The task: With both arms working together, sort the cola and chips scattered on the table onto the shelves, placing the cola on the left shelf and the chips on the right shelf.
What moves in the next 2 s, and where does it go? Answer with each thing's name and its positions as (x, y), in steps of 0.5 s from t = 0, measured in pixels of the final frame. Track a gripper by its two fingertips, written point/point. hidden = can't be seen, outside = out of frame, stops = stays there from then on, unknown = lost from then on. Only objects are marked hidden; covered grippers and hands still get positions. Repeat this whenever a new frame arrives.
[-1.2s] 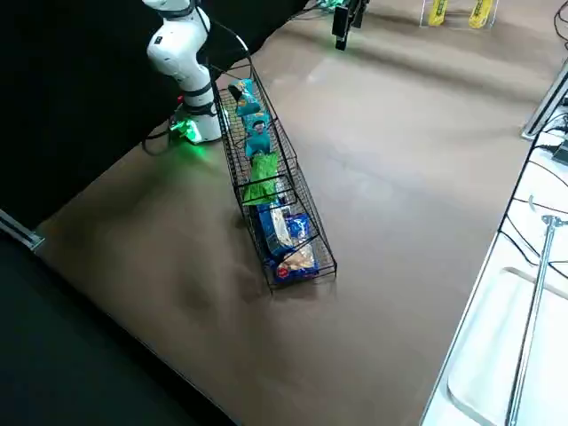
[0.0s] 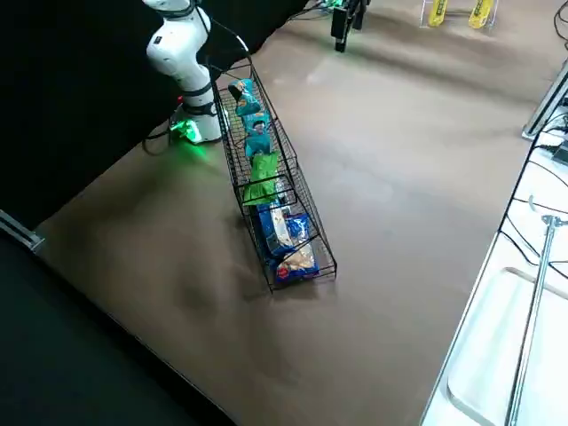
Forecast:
robot's right gripper: (340, 51)/(355, 30) (346, 47)/(360, 26) (348, 48)/(362, 27) stops

